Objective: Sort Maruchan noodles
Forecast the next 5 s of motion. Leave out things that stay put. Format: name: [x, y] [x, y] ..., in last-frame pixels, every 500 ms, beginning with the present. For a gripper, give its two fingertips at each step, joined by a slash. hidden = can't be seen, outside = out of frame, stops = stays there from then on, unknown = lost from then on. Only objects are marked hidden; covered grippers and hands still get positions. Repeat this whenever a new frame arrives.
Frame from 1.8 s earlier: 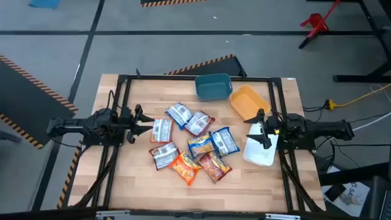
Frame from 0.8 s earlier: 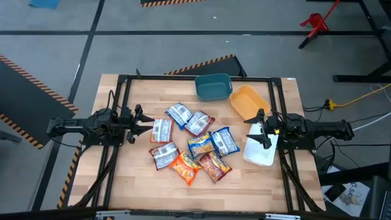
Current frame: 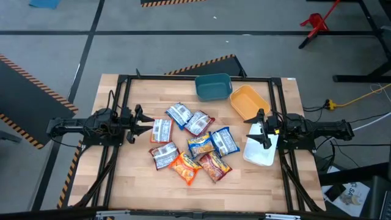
robot's left gripper: [155, 121]/[153, 127] [155, 121]/[153, 127] [155, 121]/[153, 127] [155, 121]/[153, 127] [155, 121]/[153, 127] [147, 110]/[146, 116] [145, 108]/[143, 115] [141, 94]/[141, 98] [149, 107]/[147, 112] [163, 110]/[163, 117] [166, 117]/[166, 123]
robot's right gripper: [246, 135]/[244, 123] [246, 135]/[244, 123] [248, 131]/[245, 119] [249, 126]/[247, 116] [250, 119]/[249, 109] [247, 113]/[248, 102] [227, 123]/[227, 110] [227, 112]/[230, 98] [243, 135]/[243, 122] [249, 143]/[249, 131] [237, 147]/[240, 135]

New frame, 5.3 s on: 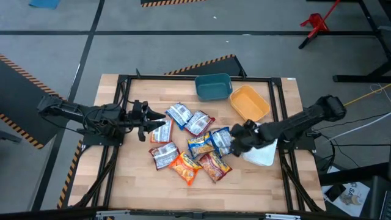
blue noodle packet with white label: [225, 142] [225, 142] [226, 142] [227, 143] [227, 143] [226, 142] [225, 136] [228, 121] [233, 122] stops
robot's right gripper: [230, 141]/[237, 131] [224, 131]/[232, 124] [221, 133]/[230, 126] [224, 133]/[228, 130] [225, 131]/[225, 131] [224, 129]/[224, 129] [224, 125]/[224, 125] [229, 115]/[229, 115] [235, 106]/[235, 106] [228, 138]/[229, 127] [227, 136]/[229, 123]

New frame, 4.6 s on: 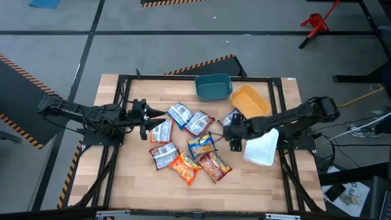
blue noodle packet with white label: [233, 122] [233, 121] [233, 120] [232, 119] [219, 121] [213, 105] [212, 90] [212, 87] [211, 90] stops
robot's right gripper: [229, 138]/[230, 125] [228, 136]/[230, 122] [229, 130]/[232, 121] [229, 127]/[230, 125] [215, 128]/[215, 128] [208, 110]/[208, 110] [214, 88]/[214, 88] [212, 87]/[212, 87] [208, 92]/[212, 87] [214, 138]/[214, 129] [214, 154]/[213, 143]

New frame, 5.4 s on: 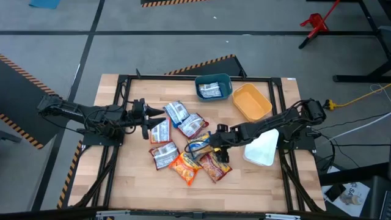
blue and yellow noodle packet: [201, 145] [201, 145] [199, 144] [197, 144] [196, 144] [199, 146] [199, 145] [200, 144] [201, 141] [200, 141] [199, 136]
robot's right gripper: [214, 152]/[214, 140] [212, 149]/[213, 138] [211, 146]/[211, 142] [207, 145]/[207, 145] [201, 131]/[201, 131] [204, 130]/[204, 129] [200, 163]/[195, 150] [198, 159]/[193, 147] [196, 150]/[195, 145] [193, 150]/[193, 150] [190, 138]/[190, 138]

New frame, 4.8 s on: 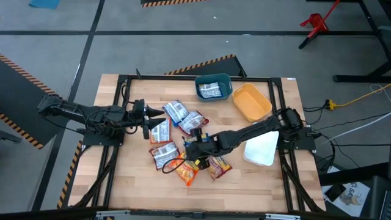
blue and yellow noodle packet: [197, 144] [202, 124] [207, 104] [213, 84] [212, 85] [212, 85] stops
robot's right gripper: [190, 147]/[190, 147] [196, 112]/[196, 112] [203, 91]/[203, 91] [205, 89]/[205, 89] [205, 88]/[205, 87] [209, 93]/[207, 85] [216, 96]/[215, 90] [217, 88]/[216, 82] [215, 91]/[214, 85] [209, 86]/[210, 80] [209, 92]/[210, 86]

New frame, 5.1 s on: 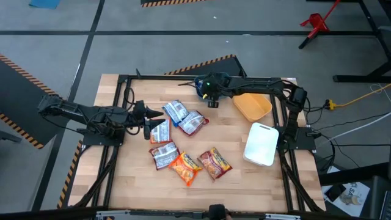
dark red noodle packet with white label: [193, 123] [193, 123] [193, 123] [193, 123] [193, 123] [193, 123] [193, 123] [193, 123] [196, 125] [202, 133] [204, 136]
robot's right gripper: [208, 94]/[209, 88] [206, 90]/[207, 84] [207, 88]/[207, 87] [210, 83]/[210, 82] [199, 99]/[201, 90] [188, 134]/[186, 123] [180, 117]/[182, 106] [184, 117]/[186, 108] [192, 124]/[193, 115] [190, 124]/[191, 114] [187, 117]/[188, 108]

